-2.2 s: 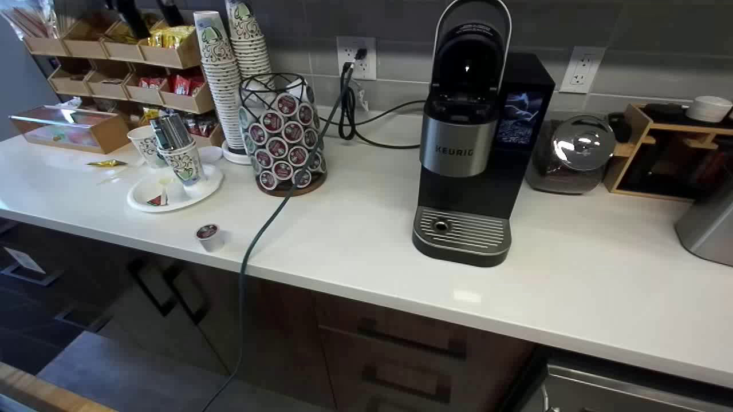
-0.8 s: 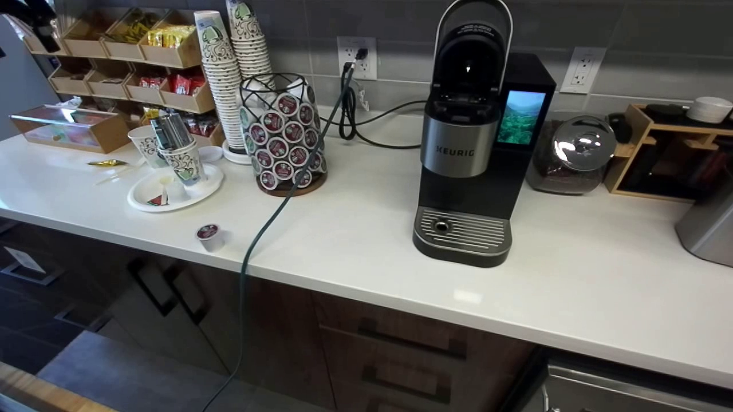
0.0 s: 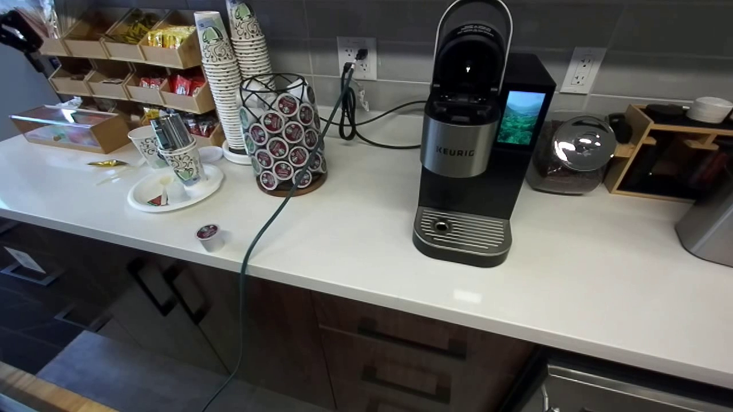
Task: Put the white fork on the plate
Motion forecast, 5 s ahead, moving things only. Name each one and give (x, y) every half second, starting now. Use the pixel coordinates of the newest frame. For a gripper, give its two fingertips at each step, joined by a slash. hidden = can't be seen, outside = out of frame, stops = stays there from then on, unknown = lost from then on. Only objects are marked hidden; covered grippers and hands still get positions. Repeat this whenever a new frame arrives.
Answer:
gripper: (41, 70)/outside (14, 124)/outside (29, 123)/outside (80, 151)/(49, 153) (87, 155)/(62, 154) (104, 160)/(83, 155) (115, 169)/(98, 162) (115, 170)/(102, 166) (122, 172)/(113, 169) (114, 167)/(114, 167) (95, 159)/(92, 159)

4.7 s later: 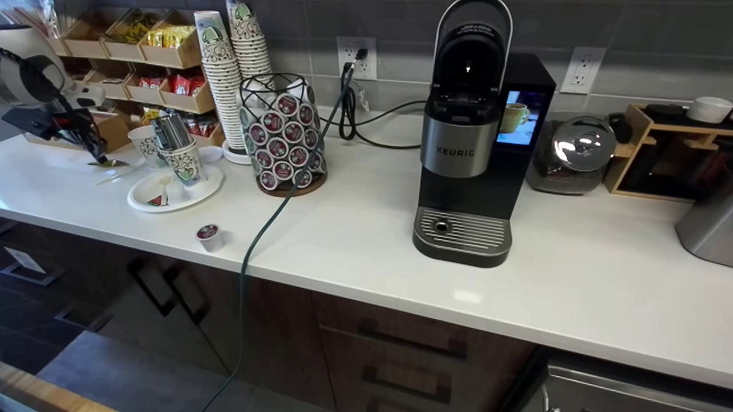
white plastic fork: (117, 175) (117, 175) (117, 175) (117, 175) (115, 172) (107, 169) (95, 166) (102, 170) (117, 177) (130, 182) (142, 188)
gripper: (104, 162)/(104, 162) (100, 164)/(93, 162) (113, 174)/(98, 168) (118, 176)/(106, 167) (119, 175)/(114, 172) (104, 173)/(101, 171) (97, 170)/(92, 170) (107, 177)/(102, 178) (122, 180)/(117, 182) (133, 183)/(128, 184) (143, 183)/(135, 186)

